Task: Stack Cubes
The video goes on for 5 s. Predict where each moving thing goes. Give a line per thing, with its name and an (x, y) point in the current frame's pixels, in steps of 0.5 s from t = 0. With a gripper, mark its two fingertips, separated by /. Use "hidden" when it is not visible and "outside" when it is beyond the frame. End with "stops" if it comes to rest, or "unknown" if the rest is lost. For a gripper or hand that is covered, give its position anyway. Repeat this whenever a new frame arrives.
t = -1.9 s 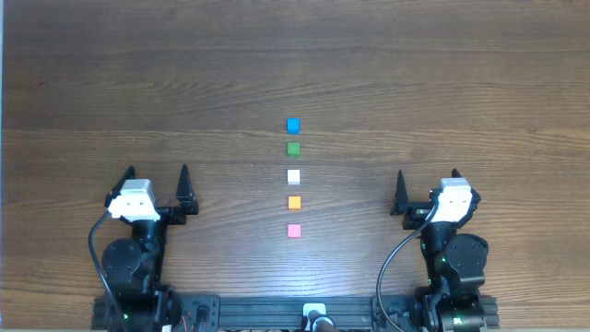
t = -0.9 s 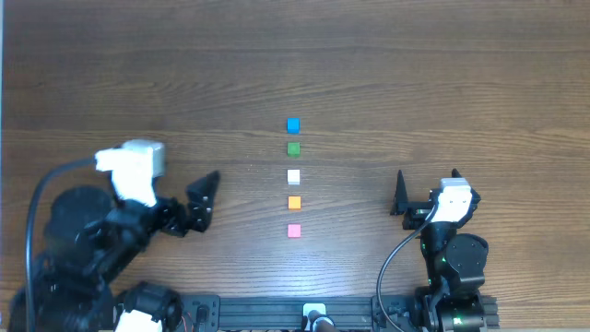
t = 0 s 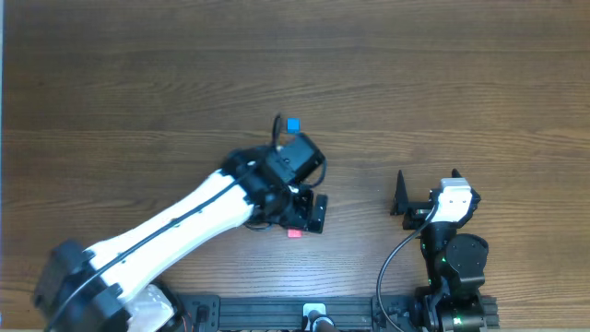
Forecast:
robot's left gripper: (275, 220)/(320, 224) (278, 234)/(321, 235) (273, 236)/(315, 237) (277, 236)/(311, 238) (283, 235)/(303, 237) (285, 231)/(304, 232) (290, 230)/(298, 231) (288, 202)/(297, 202) (289, 166)/(298, 165) (290, 172)/(299, 172) (292, 172)/(301, 172)

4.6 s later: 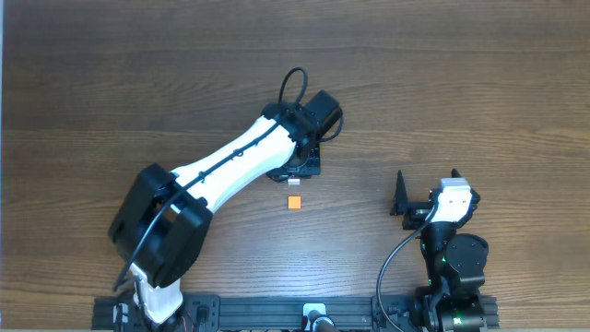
robot's left gripper: (291, 172)/(300, 172) (292, 172)/(300, 172) (292, 173)/(300, 173) (291, 174)/(299, 174) (290, 174)/(299, 174) (291, 173)/(299, 173) (285, 173)/(304, 173) (278, 189)/(306, 190) (287, 204)/(316, 206) (287, 209)/(311, 210) (292, 209)/(301, 210)

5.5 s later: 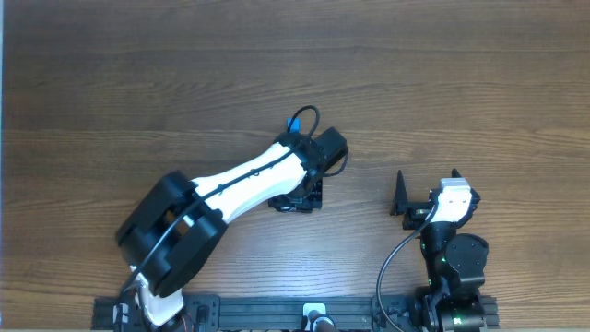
robot's left gripper: (292, 207)/(300, 208) (296, 174)/(305, 173) (292, 174)/(301, 174) stops

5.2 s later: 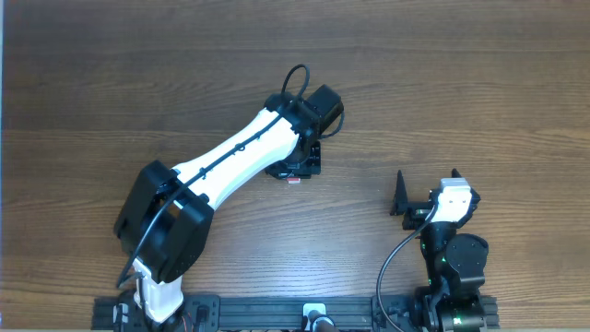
robot's left gripper: (290, 174)/(299, 174) (289, 175)/(301, 175) (275, 171)/(318, 171) (206, 114)/(253, 105) (105, 71)/(158, 49) (98, 136)/(148, 116) (131, 164)/(177, 155) (146, 175)/(189, 166) (144, 176)/(187, 166) (117, 177)/(159, 161) (124, 171)/(171, 163)

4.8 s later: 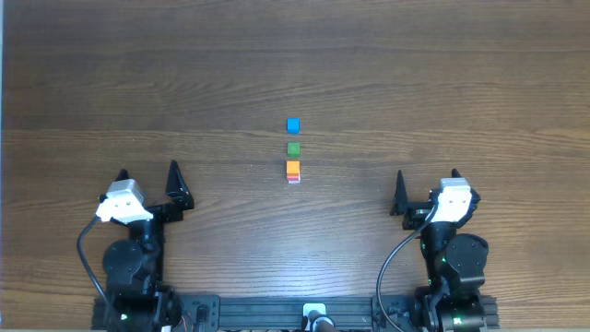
robot's left gripper: (127, 171)/(173, 163) (125, 171)/(172, 163) (125, 170)/(172, 163) (125, 170)/(172, 163) (126, 171)/(172, 163) (128, 171)/(175, 164) (168, 171)/(212, 174) (159, 171)/(204, 172) (137, 169)/(184, 165) (130, 170)/(177, 164) (130, 170)/(177, 164)
robot's right gripper: (401, 172)/(451, 169) (401, 172)/(451, 169) (405, 166)/(457, 164) (411, 157)/(468, 151) (391, 113)/(450, 100) (317, 110)/(364, 94) (280, 129)/(324, 113) (283, 133)/(327, 125) (277, 128)/(320, 122) (277, 144)/(318, 139) (279, 149)/(316, 145)

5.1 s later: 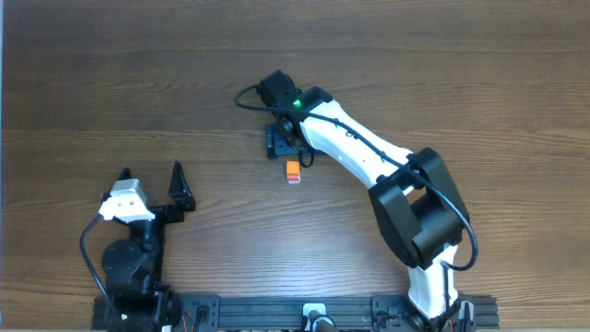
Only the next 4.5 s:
robot's right gripper: (279, 150)/(316, 146) (279, 148)/(312, 147) (280, 147)/(310, 147) (279, 151)/(307, 151) (280, 149)/(307, 148) (282, 149)/(305, 147) (287, 148)/(301, 147) (290, 148)/(298, 147) (293, 148)/(298, 147) (292, 138)/(298, 137)

